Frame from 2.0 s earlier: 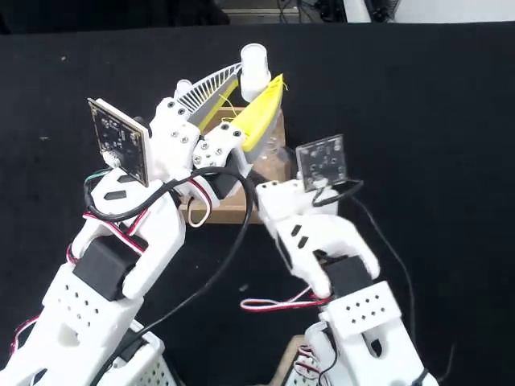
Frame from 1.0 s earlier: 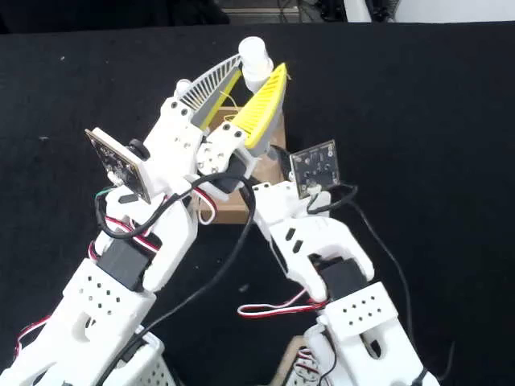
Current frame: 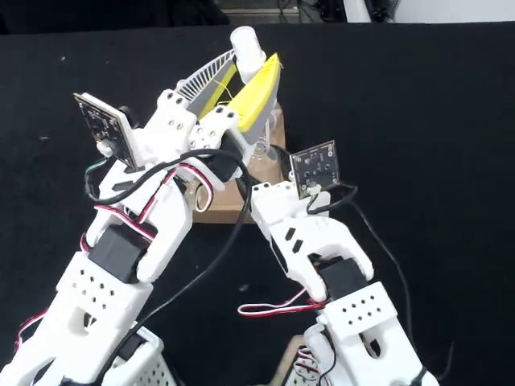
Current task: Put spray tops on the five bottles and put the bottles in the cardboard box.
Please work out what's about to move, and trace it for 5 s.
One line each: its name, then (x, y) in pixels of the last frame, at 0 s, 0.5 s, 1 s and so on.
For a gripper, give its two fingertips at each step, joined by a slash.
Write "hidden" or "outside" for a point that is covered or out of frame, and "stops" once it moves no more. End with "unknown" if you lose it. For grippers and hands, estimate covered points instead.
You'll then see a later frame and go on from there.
white spray top: (250, 60) (242, 54) (238, 52) (238, 52) (243, 58) (254, 74) (264, 103) (269, 134) (270, 135) (271, 135) (261, 125)
left gripper: (236, 48)/(276, 53) (228, 43)/(266, 46) (224, 42)/(262, 43) (224, 42)/(263, 43) (229, 48)/(267, 51) (243, 63)/(278, 69) (253, 75)/(302, 92) (237, 69)/(308, 95) (215, 67)/(280, 89) (142, 73)/(215, 90) (74, 111)/(142, 109)
right gripper: (235, 156)/(271, 145) (234, 156)/(271, 145) (234, 156)/(271, 145) (234, 156)/(271, 145) (235, 156)/(273, 143) (239, 155)/(278, 140) (241, 154)/(281, 139) (241, 153)/(281, 140) (240, 153)/(280, 141) (242, 153)/(282, 140) (236, 147)/(274, 135)

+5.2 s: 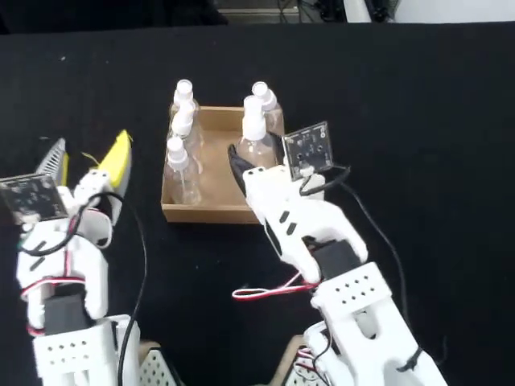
white spray top: (253, 119) (249, 125) (252, 120) (259, 118) (265, 127) (273, 131) (280, 131) (270, 136) (271, 129) (269, 131) (266, 133)
clear plastic bottle: (257, 157) (252, 160) (254, 154) (260, 152) (262, 158) (267, 161) (271, 161) (266, 165) stops
left gripper: (64, 138)/(125, 130) (84, 168)/(138, 160) (86, 163)/(139, 156) stops
right gripper: (232, 144)/(267, 132) (228, 146)/(262, 134) (231, 142)/(265, 132) (237, 138)/(271, 129) (240, 141)/(276, 132) (245, 142)/(282, 135) (250, 142)/(286, 138) (246, 151)/(279, 145) (245, 141)/(281, 134) (245, 143)/(279, 136) (245, 145)/(277, 137)

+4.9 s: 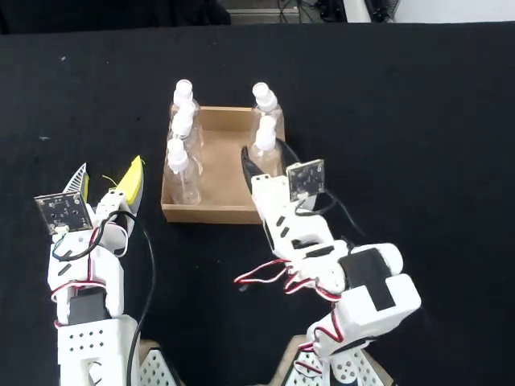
white spray top: (266, 133) (266, 133) (265, 131) (267, 131) (269, 132) (271, 132) (279, 135) (283, 138) (271, 136) (271, 138) (269, 141)
right gripper: (245, 146)/(277, 138) (245, 144)/(277, 136) (244, 144)/(274, 136) (245, 144)/(277, 136) (246, 144)/(280, 135) (247, 144)/(282, 135) (250, 147)/(293, 137) (251, 150)/(300, 138) (246, 151)/(295, 138) (245, 150)/(295, 137) (239, 155)/(288, 142)

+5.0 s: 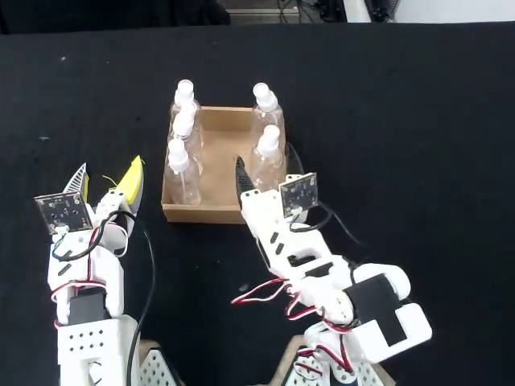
left gripper: (86, 163)/(139, 156) (86, 162)/(139, 155) (85, 162)/(138, 154) (68, 180)/(96, 174) (85, 207)/(103, 202) (101, 223)/(116, 219) (125, 244)/(139, 243) (134, 259)/(147, 261) (139, 261)/(152, 263) stops
right gripper: (239, 156)/(287, 142) (242, 145)/(293, 130) (244, 134)/(300, 117) (292, 135)/(316, 129) (313, 178)/(324, 178) (320, 211)/(329, 213) (331, 237)/(339, 237) (333, 254)/(341, 254) (325, 255)/(333, 256) stops

